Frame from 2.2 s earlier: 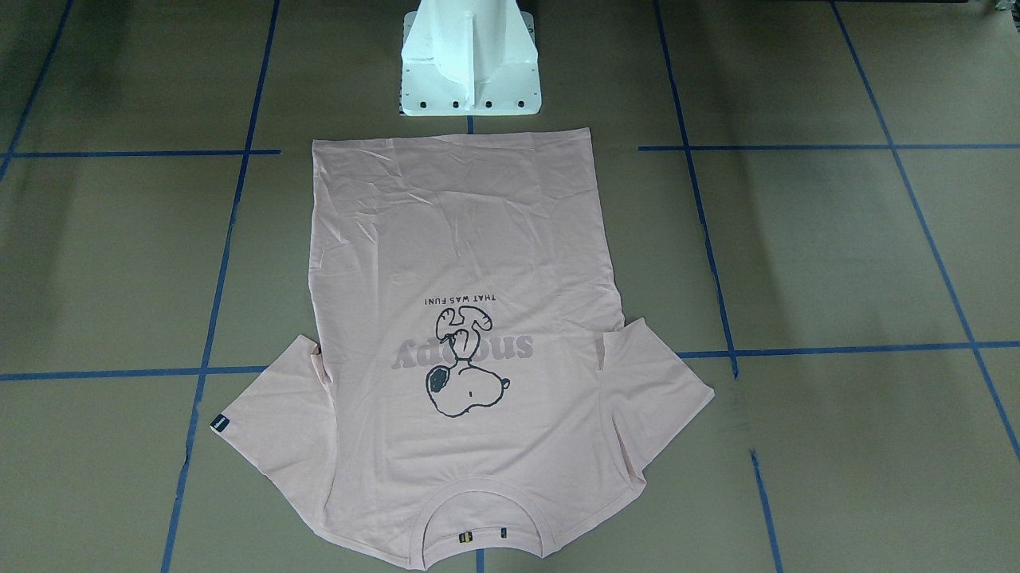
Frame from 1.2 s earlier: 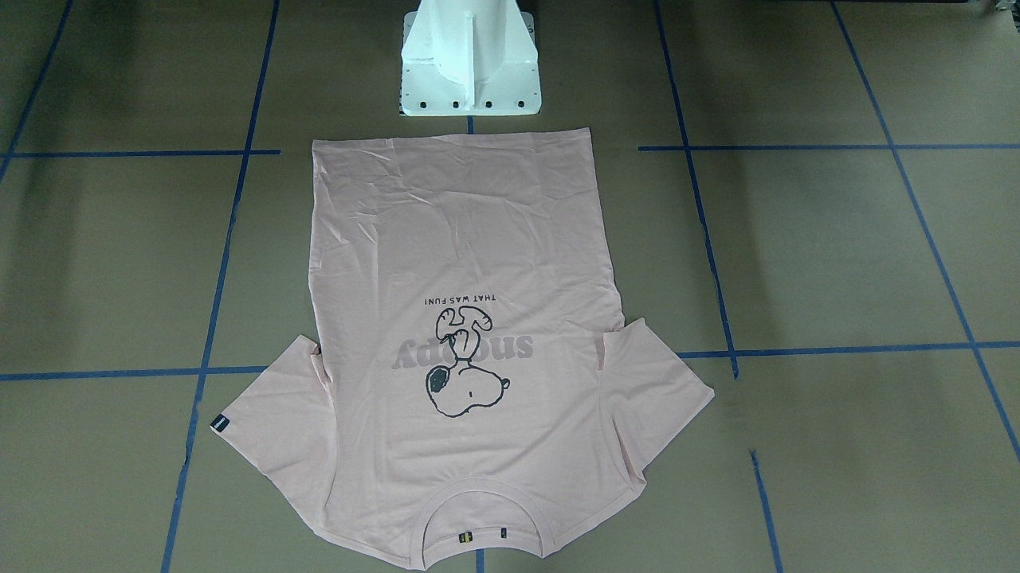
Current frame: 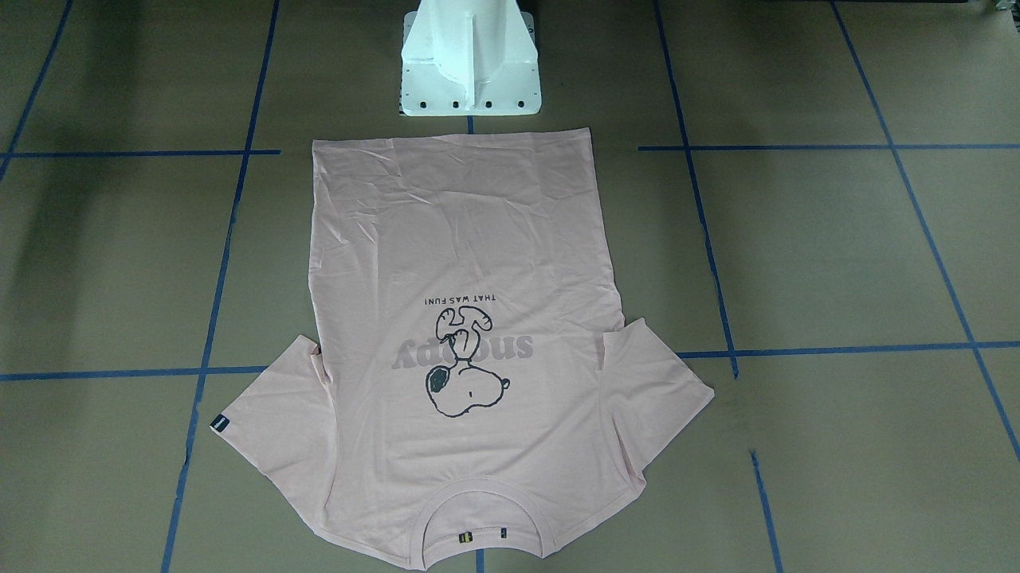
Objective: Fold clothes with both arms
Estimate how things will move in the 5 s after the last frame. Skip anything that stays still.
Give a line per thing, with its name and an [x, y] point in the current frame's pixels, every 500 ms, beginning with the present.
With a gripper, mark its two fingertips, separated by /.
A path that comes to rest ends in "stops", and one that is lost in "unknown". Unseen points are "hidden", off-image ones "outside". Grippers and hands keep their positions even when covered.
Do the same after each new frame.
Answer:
robot's right gripper: outside [77, 393]/[9, 405] [225, 420]/[186, 421] [247, 433]/[219, 434] [238, 435]/[210, 435] [238, 432]/[210, 432] [238, 431]/[211, 430] [230, 431]/[226, 431] [254, 429]/[253, 429] [348, 412]/[346, 412] [390, 404]/[389, 404]

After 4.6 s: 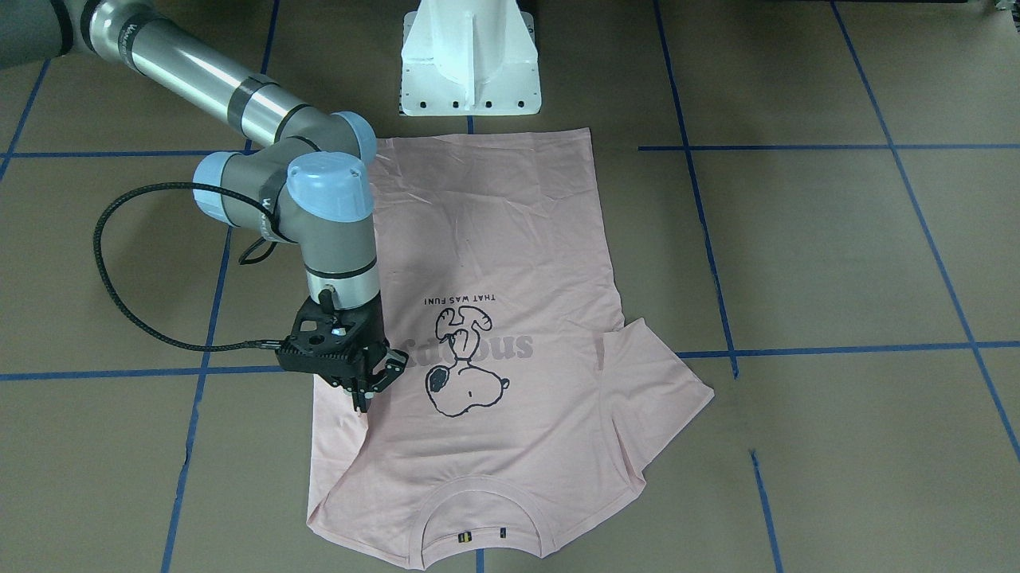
robot's left gripper: outside outside outside outside/[965, 274] [864, 354]/[807, 340] [756, 396]/[715, 394] [733, 402]/[700, 401] [724, 401]/[693, 401] [716, 398]/[692, 398] [701, 397]/[699, 397] [680, 388]/[680, 388]
robot's right gripper: [364, 408]/[362, 408] [397, 406]/[388, 405] [393, 428]/[338, 426] [234, 463]/[151, 473] outside outside stops

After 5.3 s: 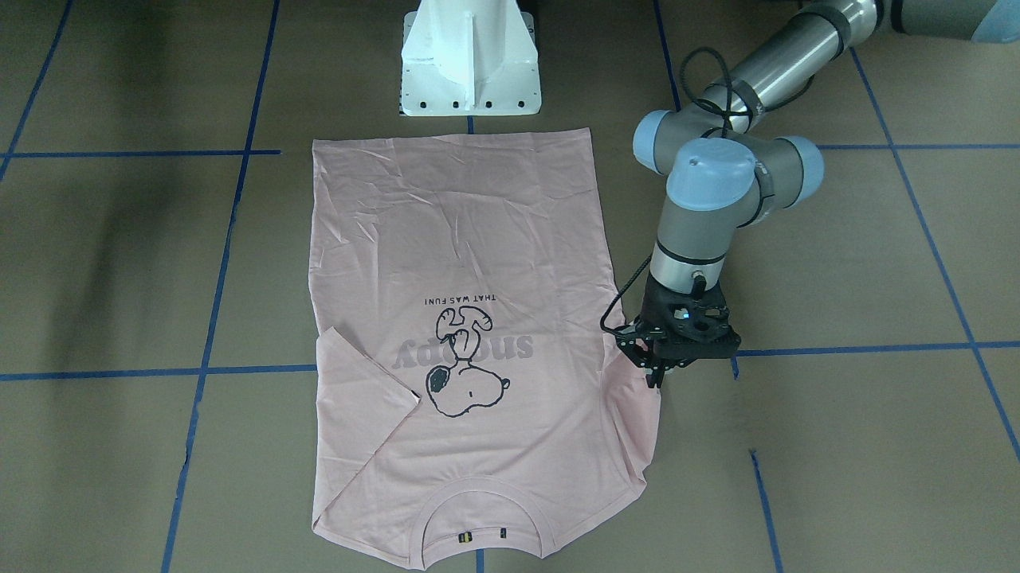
robot's left gripper: [654, 385]/[653, 385] [611, 400]/[608, 401] [605, 382]/[559, 385] [611, 301]/[546, 294] [601, 199]/[544, 187] [589, 152]/[544, 149] [591, 133]/[562, 134] [592, 133]/[570, 135] [591, 134]/[572, 135] [586, 135]/[576, 135] [579, 134]/[578, 134]
robot's right gripper: outside outside outside [125, 309]/[52, 326] [247, 179]/[188, 189] [312, 137]/[259, 143] [320, 131]/[267, 137] stops

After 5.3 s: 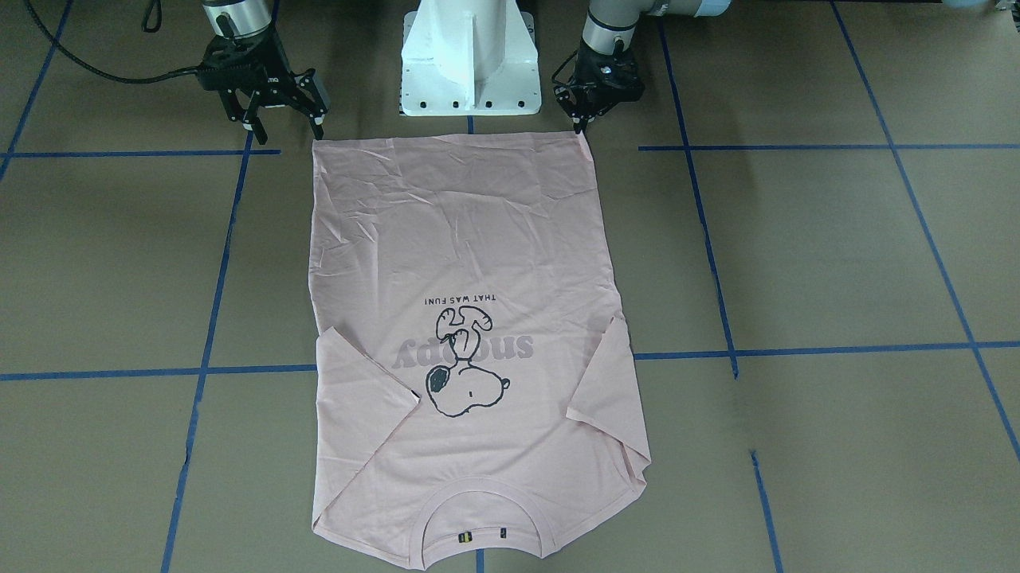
pink Snoopy T-shirt: [469, 350] [469, 350] [469, 350] [469, 350] [469, 350] [469, 334] [469, 291] [471, 279] [476, 300] [480, 321] [482, 333]
robot's left gripper: [578, 134]/[577, 134] [578, 136]/[577, 136] [578, 138]/[577, 139] [578, 139]/[577, 139] [578, 139]/[577, 139] [578, 135]/[577, 135] [591, 57]/[590, 56] [603, 24]/[602, 24] [620, 143]/[619, 143] [643, 255]/[642, 254] [652, 339]/[651, 339]
robot's right gripper: [319, 138]/[267, 143] [322, 154]/[281, 154] [325, 154]/[299, 154] [329, 149]/[303, 149] [320, 147]/[318, 147] [324, 142]/[323, 142] [307, 72]/[306, 72] [313, 24]/[312, 24] [326, 111]/[326, 111] [331, 252]/[330, 251] [322, 332]/[321, 332]

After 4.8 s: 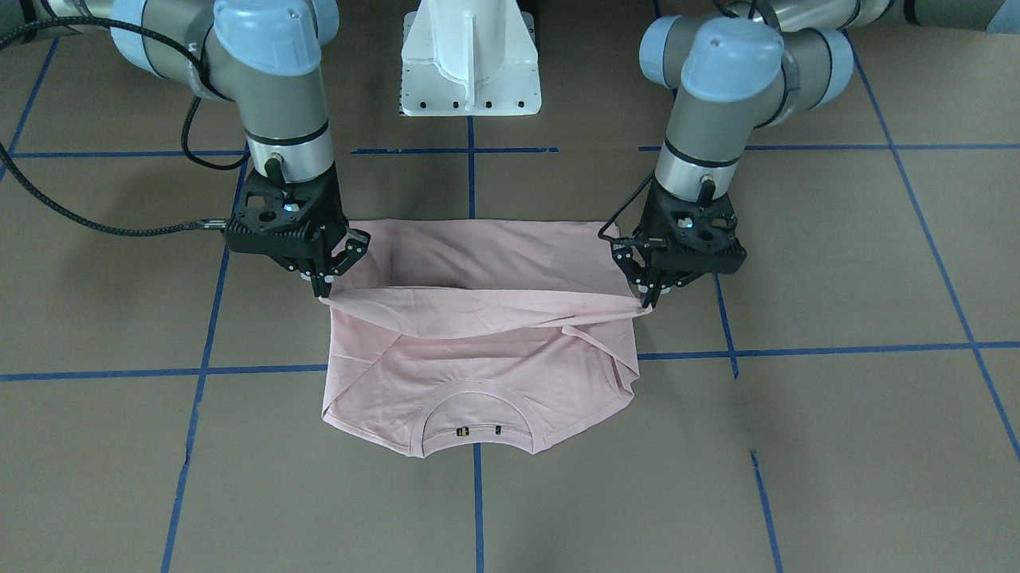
pink Snoopy T-shirt: [483, 331] [482, 334] [481, 337] [481, 337] [481, 337] [481, 337] [481, 337] [481, 337] [522, 365] [564, 393] [607, 422]
robot's left gripper: [647, 298]/[646, 298] [658, 365]/[657, 365] [674, 387]/[653, 384] [708, 357]/[647, 342] [690, 276]/[641, 266] [630, 248]/[602, 244] [623, 245]/[603, 243] [614, 242]/[614, 242] [666, 280]/[666, 280] [750, 421]/[749, 421] [791, 521]/[789, 521]
robot's right gripper: [328, 289]/[327, 289] [320, 374]/[319, 374] [315, 398]/[303, 397] [316, 392]/[256, 399] [291, 380]/[223, 390] stops

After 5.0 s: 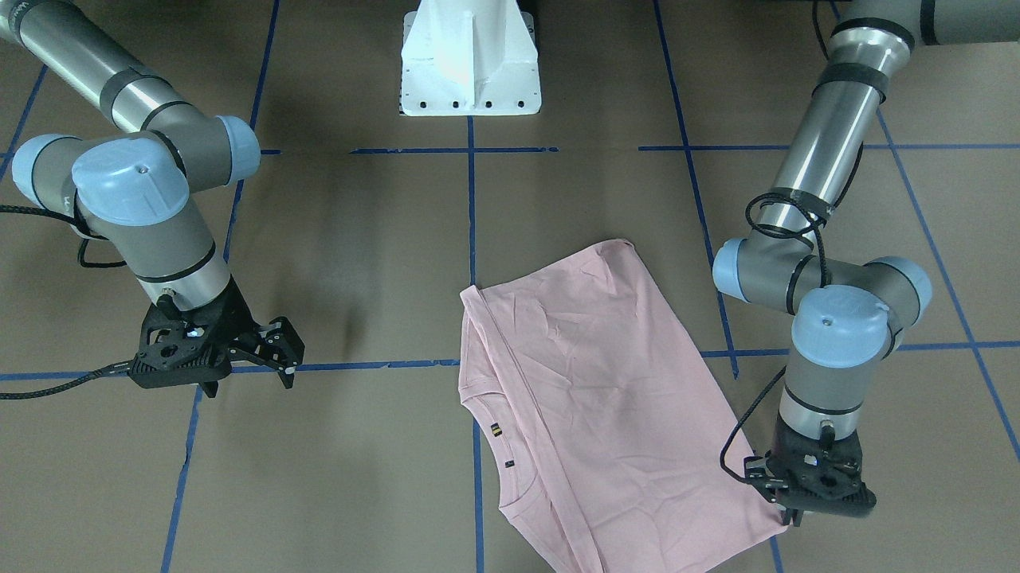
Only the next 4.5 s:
pink Snoopy T-shirt: [609, 423] [609, 423] [609, 423] [609, 423] [609, 423] [609, 423] [608, 423] [605, 422] [576, 400] [534, 369]
robot's left gripper: [792, 522]/[789, 521] [833, 506]/[779, 490] [845, 499]/[770, 476] [845, 498]/[770, 476] [844, 498]/[769, 476] [845, 494]/[770, 471] [846, 492]/[771, 470] [846, 492]/[771, 470] [843, 492]/[768, 469] [838, 491]/[763, 468]
robot's right gripper: [292, 383]/[222, 392] [374, 376]/[311, 378] [483, 375]/[439, 370] [489, 365]/[452, 360] [488, 357]/[455, 353] [487, 352]/[457, 348] [481, 353]/[455, 350] [470, 352]/[469, 352] [465, 337]/[464, 337] [408, 257]/[407, 257]

